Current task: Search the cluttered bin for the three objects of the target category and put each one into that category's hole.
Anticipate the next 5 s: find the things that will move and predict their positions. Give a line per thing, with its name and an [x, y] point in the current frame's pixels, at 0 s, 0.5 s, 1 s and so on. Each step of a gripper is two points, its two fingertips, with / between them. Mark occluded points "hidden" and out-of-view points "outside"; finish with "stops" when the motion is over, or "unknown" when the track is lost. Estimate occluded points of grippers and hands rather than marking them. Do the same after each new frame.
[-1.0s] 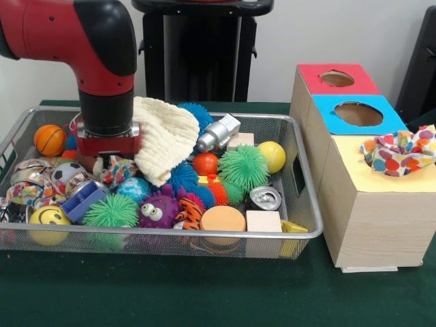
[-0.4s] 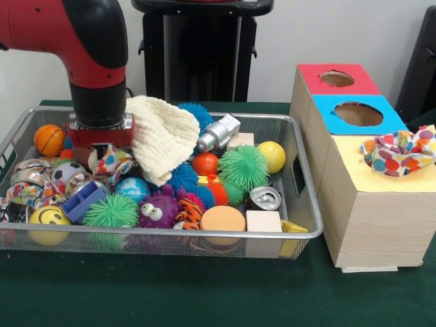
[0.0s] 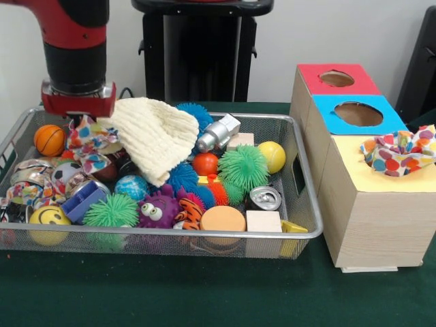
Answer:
crumpled polka-dot paper: [91, 143] [75, 130] [80, 134] [128, 97] [157, 34] [151, 22] [137, 66] [147, 100] [149, 105] [151, 99] [137, 106]
cream and light blue cloth: [150, 138] [145, 138] [146, 138] [153, 138] [159, 121] [157, 115] [161, 127] [164, 132] stops
gripper: [82, 147]/[81, 147] [68, 137]/[67, 137] [75, 141]/[74, 141] [120, 107]/[119, 107] [153, 32]/[152, 32] [142, 29]/[141, 29] [132, 79]/[130, 79] [144, 114]/[143, 114] [144, 116]/[143, 116] [145, 108]/[144, 108] [155, 107]/[133, 107]

